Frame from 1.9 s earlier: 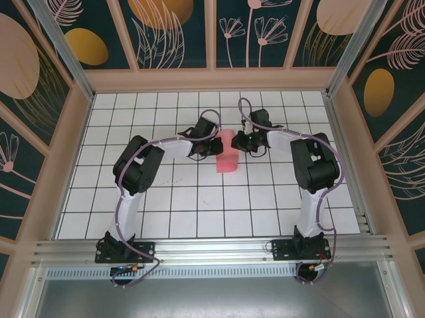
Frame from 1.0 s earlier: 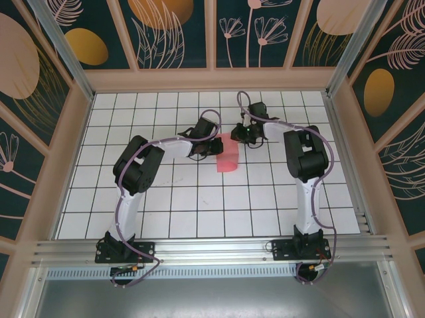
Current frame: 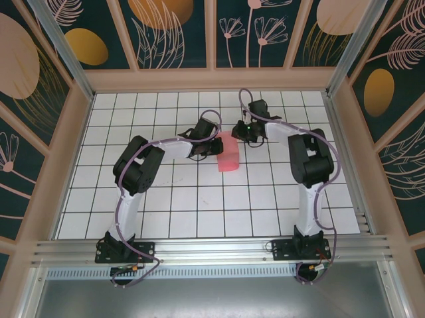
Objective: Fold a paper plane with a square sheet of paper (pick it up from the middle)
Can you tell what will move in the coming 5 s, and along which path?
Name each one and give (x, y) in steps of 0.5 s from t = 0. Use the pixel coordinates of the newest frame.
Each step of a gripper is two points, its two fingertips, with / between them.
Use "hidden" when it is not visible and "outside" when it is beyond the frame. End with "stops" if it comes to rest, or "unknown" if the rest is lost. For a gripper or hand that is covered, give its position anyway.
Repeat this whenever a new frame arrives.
pink folded paper sheet: (228, 152) (228, 151) (228, 151) (228, 151) (228, 151) (218, 157) (212, 161) stops
robot's right gripper: (233, 135)/(235, 136) (233, 158)/(235, 159) (235, 162)/(237, 162) (234, 159)/(236, 160) (236, 164)/(237, 165) (227, 173)/(228, 174) (222, 171)/(224, 171) (223, 159)/(225, 160) (221, 162)/(223, 163) stops

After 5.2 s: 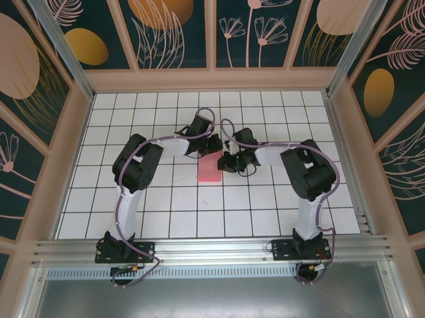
robot's left gripper: (219, 147)/(220, 147) (219, 147)/(220, 146) (216, 142)/(218, 142) (210, 160)/(211, 160) (208, 164)/(209, 164) (208, 164)/(209, 164) (208, 164)/(209, 164) (200, 161)/(207, 159) (189, 170)/(199, 165) (195, 172)/(205, 167) (193, 176)/(206, 172)
robot's right gripper: (218, 168)/(219, 168) (219, 182)/(220, 183) (229, 153)/(231, 154) (216, 152)/(217, 152) (215, 153)/(217, 153) (215, 145)/(217, 146) (214, 139)/(216, 140) (217, 139)/(220, 139) (213, 148)/(217, 148) (214, 147)/(218, 148) (216, 145)/(220, 146)

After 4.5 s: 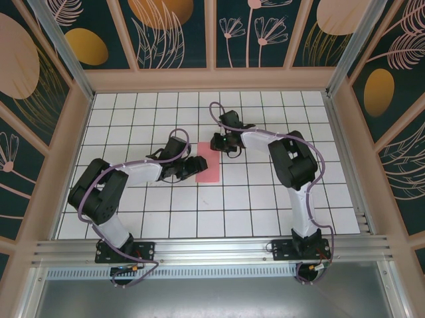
robot's left gripper: (195, 172)/(205, 167) (193, 176)/(206, 172) (195, 176)/(208, 172) (198, 175)/(211, 172) (195, 174)/(208, 172) (196, 174)/(208, 172) (199, 169)/(210, 168) (197, 166)/(208, 165) (198, 163)/(208, 161) (195, 163)/(205, 161) (198, 164)/(207, 163)

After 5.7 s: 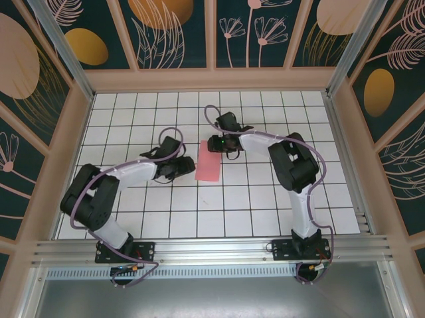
robot's left gripper: (180, 172)/(191, 167) (166, 172)/(178, 164) (165, 173)/(178, 164) (165, 173)/(178, 163) (167, 172)/(180, 162) (166, 173)/(179, 163) (165, 173)/(178, 164) (165, 174)/(178, 165) (167, 173)/(180, 164) (176, 169)/(187, 161) (179, 169)/(189, 161)
robot's right gripper: (211, 147)/(219, 147) (199, 165)/(213, 157) (200, 176)/(213, 163) (202, 174)/(213, 162) (207, 167)/(213, 161) (200, 168)/(214, 158) (198, 173)/(213, 161) (201, 172)/(212, 162) (202, 168)/(212, 162) (204, 166)/(215, 161) (206, 165)/(215, 161)

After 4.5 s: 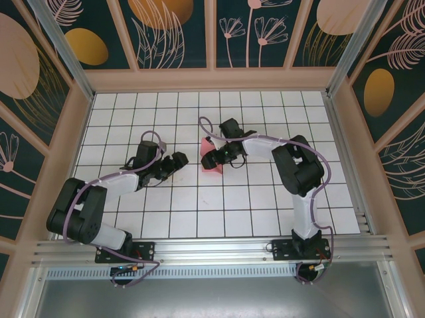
robot's left gripper: (176, 169)/(187, 161) (179, 169)/(189, 161) (196, 160)/(203, 153) (202, 162)/(208, 156) (204, 163)/(208, 157) (203, 164)/(206, 161) (204, 164)/(206, 161) (203, 167)/(206, 164) (205, 171)/(208, 168) (209, 162)/(212, 160) (205, 171)/(208, 169)
robot's right gripper: (204, 166)/(215, 161) (206, 165)/(215, 161) (208, 163)/(217, 161) (208, 165)/(216, 162) (205, 169)/(214, 163) (206, 168)/(215, 163) (211, 155)/(216, 155) (214, 157)/(219, 157) stops

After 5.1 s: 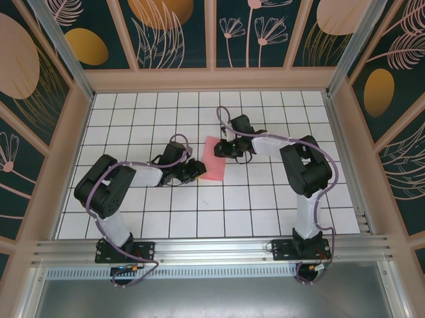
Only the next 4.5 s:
robot's left gripper: (204, 173)/(207, 171) (202, 174)/(204, 173) (203, 173)/(205, 171) (203, 172)/(205, 171) (204, 171)/(206, 169) (212, 161)/(216, 159) (208, 166)/(210, 164) (204, 170)/(206, 168) (210, 163)/(215, 159) (211, 160)/(216, 155)
robot's right gripper: (215, 153)/(220, 154) (216, 171)/(218, 171) (216, 168)/(217, 168) (219, 171)/(220, 171) (224, 160)/(226, 160) (223, 159)/(225, 159) (221, 156)/(224, 156) (218, 164)/(220, 164) (218, 167)/(220, 167) (221, 166)/(224, 166)

